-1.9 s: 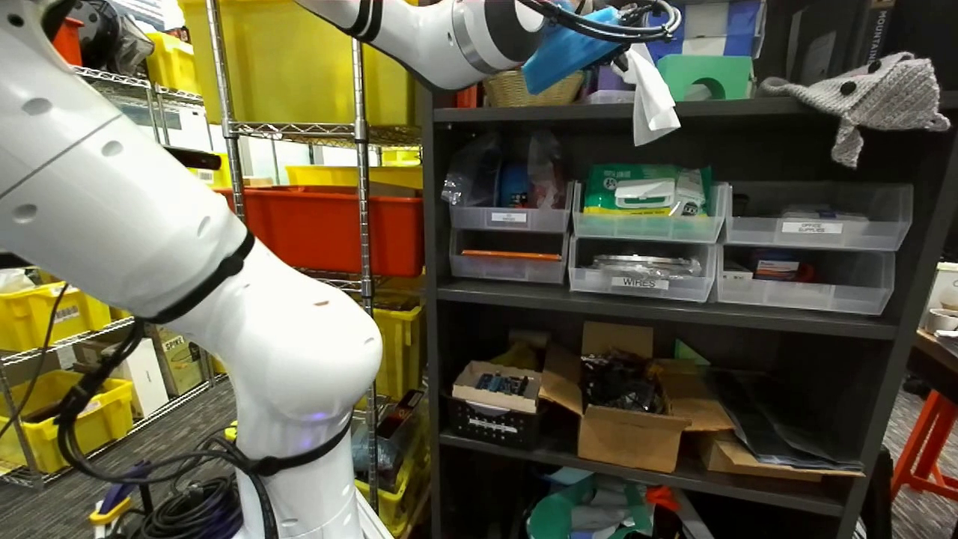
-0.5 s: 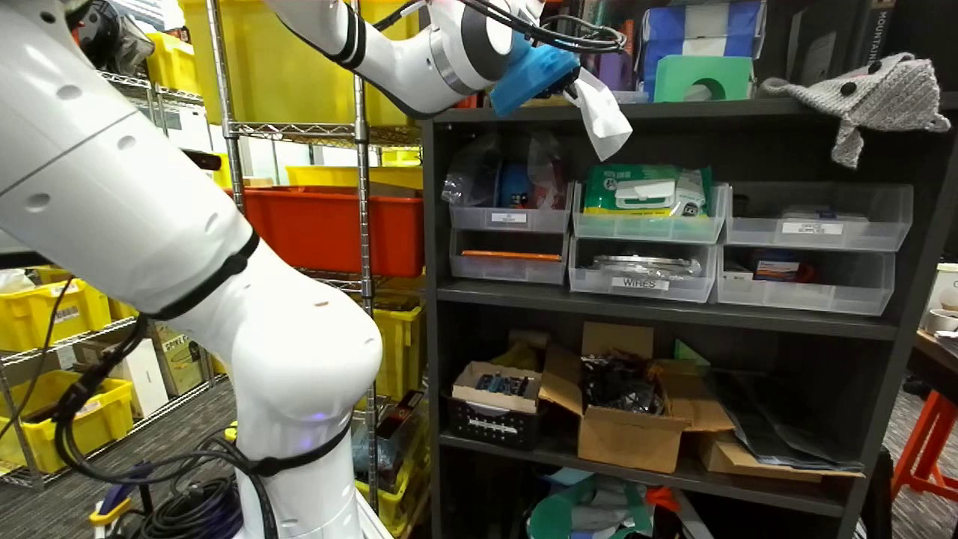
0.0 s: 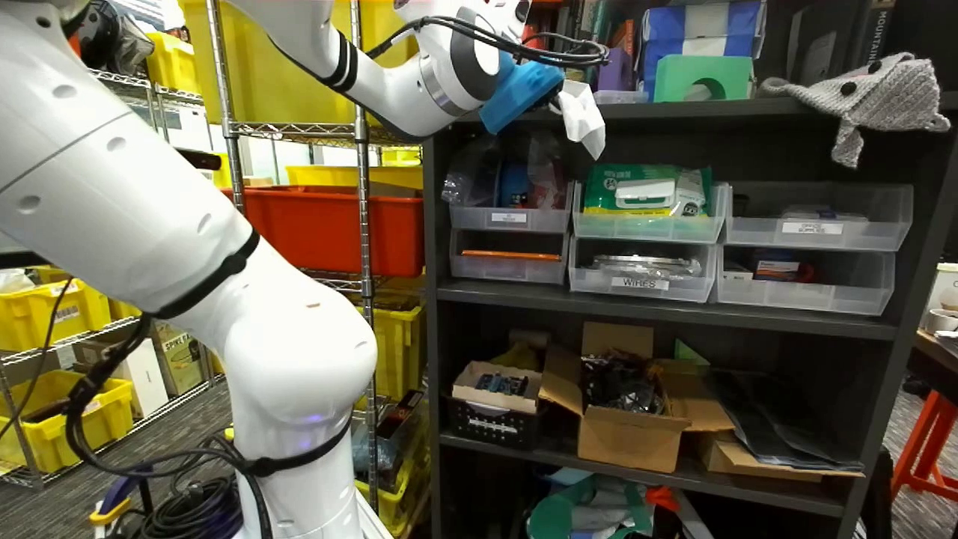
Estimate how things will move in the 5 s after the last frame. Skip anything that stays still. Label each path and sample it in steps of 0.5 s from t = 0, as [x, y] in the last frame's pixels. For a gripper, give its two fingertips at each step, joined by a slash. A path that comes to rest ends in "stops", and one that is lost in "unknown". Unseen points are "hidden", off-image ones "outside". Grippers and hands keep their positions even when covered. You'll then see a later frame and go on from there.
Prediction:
white tissue: [581, 117] [557, 130] [537, 144] [567, 149] [596, 155] [637, 141] [651, 97] [654, 84] [657, 92] [651, 111] [642, 108]
gripper: [561, 107]/[560, 108] [538, 118]/[538, 119] [517, 128]/[516, 129] [519, 136]/[519, 137] [571, 133]/[570, 134] [618, 113]/[616, 114] [634, 66]/[633, 67] [637, 49]/[635, 49] [641, 62]/[639, 63] [633, 87]/[632, 88] [612, 98]/[611, 99]

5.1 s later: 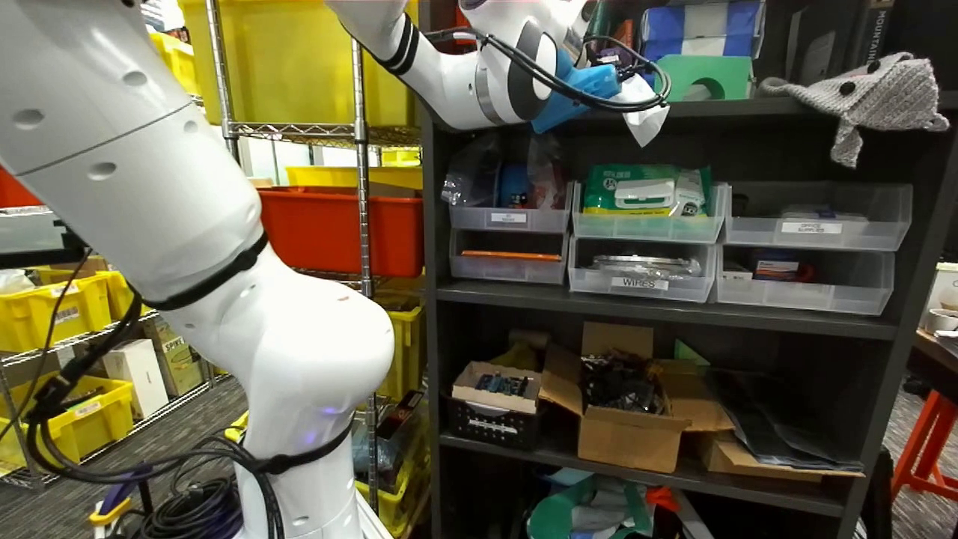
white tissue: [639, 105] [620, 109] [588, 109] [556, 108] [534, 117] [549, 129] [605, 151] [629, 160] [632, 157] [623, 148] [623, 133]
gripper: [607, 99]/[605, 100] [587, 105]/[586, 105] [558, 106]/[557, 107] [529, 107]/[529, 108] [515, 118]/[514, 119] [528, 122]/[527, 123] [586, 132]/[585, 132] [618, 143]/[617, 144] [622, 133]/[621, 133] [608, 123]/[607, 124] [608, 101]/[607, 102]

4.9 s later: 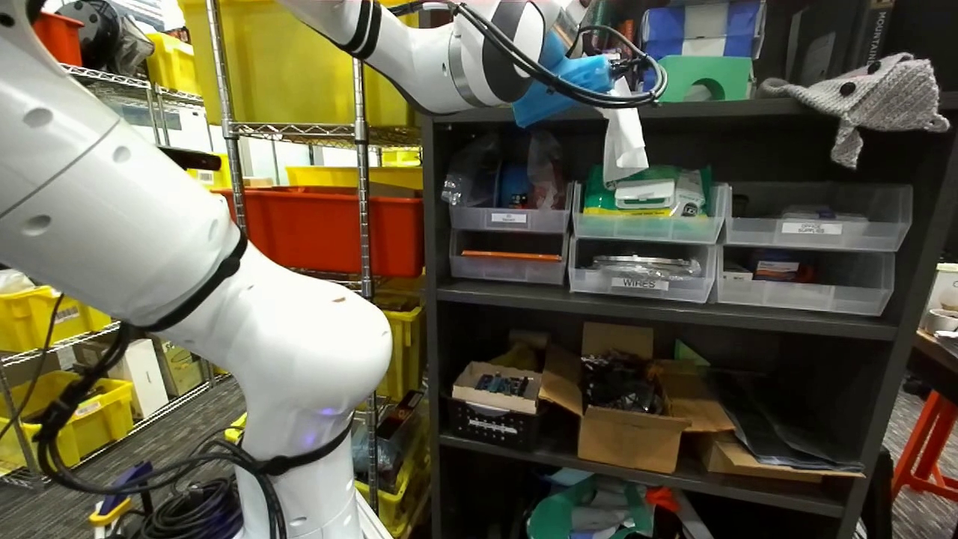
white tissue: [623, 135] [626, 118] [615, 99] [619, 90] [623, 81] [652, 100] [656, 118] [626, 131] [606, 129] [588, 126] [549, 142]
gripper: [607, 104]/[606, 105] [611, 88]/[610, 88] [601, 72]/[600, 72] [608, 55]/[607, 55] [614, 51]/[613, 51] [646, 71]/[645, 71] [640, 85]/[639, 85] [603, 102]/[602, 103] [586, 113]/[585, 114] [562, 111]/[561, 112] [523, 124]/[523, 124]

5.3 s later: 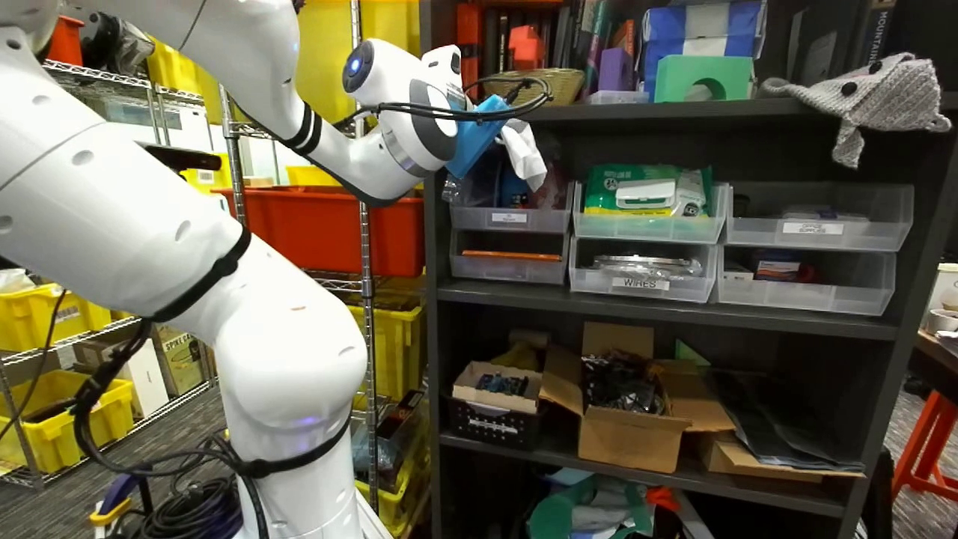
white tissue: [522, 153] [529, 164] [582, 171] [635, 178] [643, 174] [626, 189] [630, 195] [597, 295] [558, 409] [519, 522] hidden
gripper: [503, 137]/[502, 138] [507, 145]/[506, 146] [567, 153]/[566, 154] [617, 151]/[616, 152] [628, 150]/[627, 150] [608, 168]/[607, 168] [612, 178]/[603, 180] [647, 170]/[612, 179] [665, 167]/[617, 178] [669, 165]/[620, 177] [660, 188]/[612, 203]

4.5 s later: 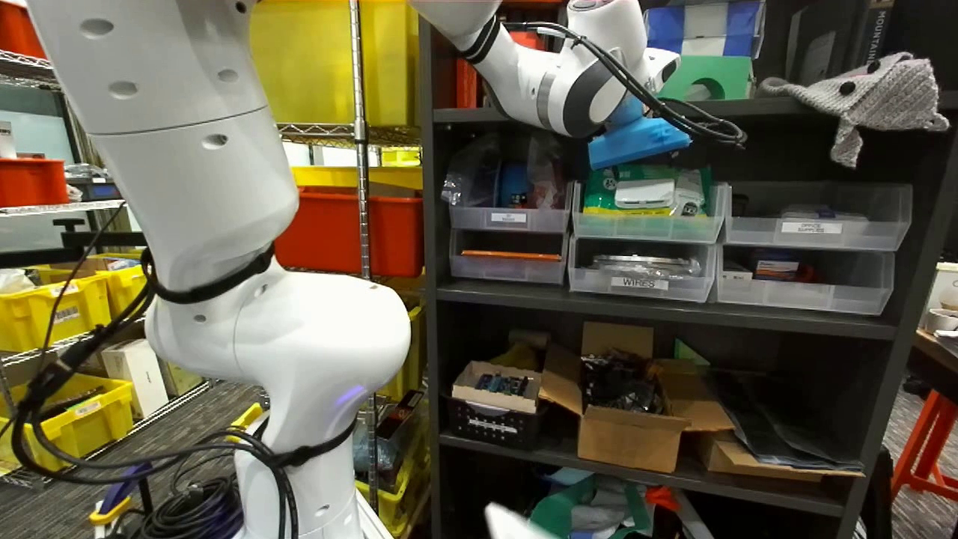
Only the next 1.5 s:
gripper: [669, 166]/[620, 177] [659, 190]/[611, 206] [637, 240]/[587, 255] [601, 290]/[547, 295]

